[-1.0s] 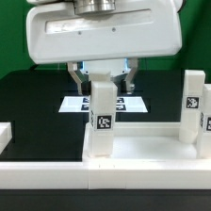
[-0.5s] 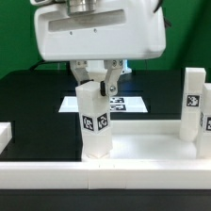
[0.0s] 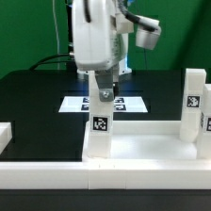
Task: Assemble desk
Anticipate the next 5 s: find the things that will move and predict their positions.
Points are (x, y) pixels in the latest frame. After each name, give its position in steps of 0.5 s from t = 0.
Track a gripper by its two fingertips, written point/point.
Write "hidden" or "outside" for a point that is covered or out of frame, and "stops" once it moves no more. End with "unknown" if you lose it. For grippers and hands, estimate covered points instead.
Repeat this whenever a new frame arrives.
gripper: (110, 95)/(109, 99) (109, 95)/(112, 101) (96, 96)/(122, 99) (94, 99)/(129, 101) (99, 100)/(112, 102) (116, 102)/(111, 108) (118, 102)/(106, 110) (107, 96)/(119, 104) (90, 100)/(127, 105) (86, 98)/(125, 101) (92, 98)/(106, 101)

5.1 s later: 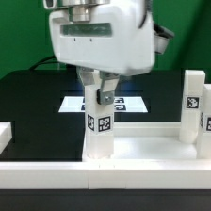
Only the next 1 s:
gripper: (92, 98)/(103, 102) (99, 96)/(94, 101) (99, 95)/(90, 102)

